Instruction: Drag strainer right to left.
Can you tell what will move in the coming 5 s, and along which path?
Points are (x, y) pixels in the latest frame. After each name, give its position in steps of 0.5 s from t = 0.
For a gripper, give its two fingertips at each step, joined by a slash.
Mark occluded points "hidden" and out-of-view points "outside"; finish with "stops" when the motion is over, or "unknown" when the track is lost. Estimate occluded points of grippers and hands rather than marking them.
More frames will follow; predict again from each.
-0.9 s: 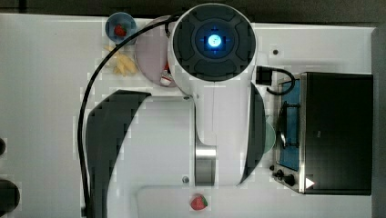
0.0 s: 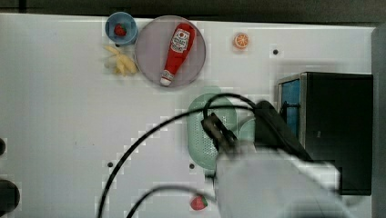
green oval strainer: (212, 131) (212, 131) (212, 131) (212, 131) (206, 130) (187, 130) (165, 130) (146, 130) (128, 127) (105, 126) (82, 126)
gripper: (244, 166)/(215, 127) (220, 156)/(205, 129) (206, 143)/(199, 116) (203, 147)/(200, 123) (189, 146)/(186, 123) (168, 147)/(166, 122) (146, 147)/(144, 123) (130, 145)/(129, 121) (110, 141)/(108, 117) (82, 135)/(82, 110) (72, 139)/(72, 116)

